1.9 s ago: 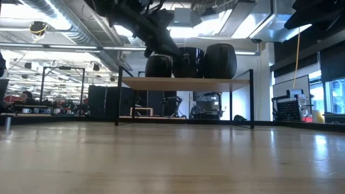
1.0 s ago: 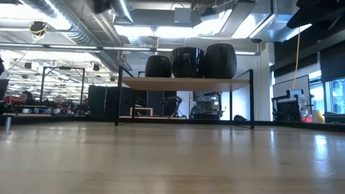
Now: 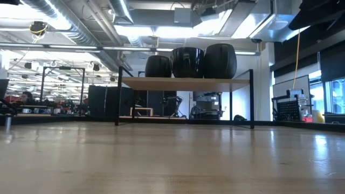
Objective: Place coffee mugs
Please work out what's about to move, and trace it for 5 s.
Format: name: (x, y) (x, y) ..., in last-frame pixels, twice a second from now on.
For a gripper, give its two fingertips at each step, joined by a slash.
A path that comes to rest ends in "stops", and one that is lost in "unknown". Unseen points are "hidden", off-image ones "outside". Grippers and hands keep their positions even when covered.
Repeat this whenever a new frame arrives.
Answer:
matte black rounded mug: hidden hidden hidden (47, 3) (93, 7) (137, 25) (146, 41) (145, 49) (145, 58) (147, 60) (147, 60)
robot's left gripper: outside outside outside outside (103, 12)/(102, 11) (137, 26)/(137, 26) (137, 53)/(137, 53) (138, 57)/(138, 57) (140, 59)/(140, 59) (140, 59)/(142, 59) (144, 51)/(146, 50)
robot's right gripper: (302, 9)/(292, 26) (303, 12)/(293, 28) (304, 15)/(295, 30) (302, 14)/(293, 29) (293, 9)/(287, 23) (273, 29)/(271, 38) (270, 33)/(270, 42) stops

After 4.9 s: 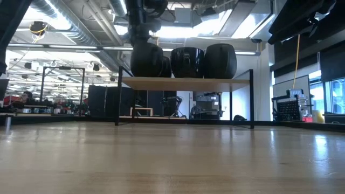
robot's left gripper: (141, 58)/(143, 58) (152, 22)/(153, 20) (156, 34)/(161, 30) (155, 47)/(161, 43) (157, 54)/(163, 50) (160, 53)/(161, 52) (158, 45)/(158, 45) (156, 45)/(157, 44) (159, 48)/(159, 47) (159, 49)/(159, 48) (158, 40)/(159, 36)

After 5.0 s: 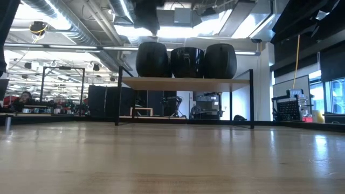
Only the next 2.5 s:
robot's left gripper: (157, 37)/(159, 33) outside outside (106, 7)/(106, 6) (88, 25)/(87, 25) (84, 35)/(83, 34)
robot's right gripper: (274, 33)/(273, 42) outside/(259, 4) outside outside (279, 8)/(278, 9) (286, 24)/(285, 25)

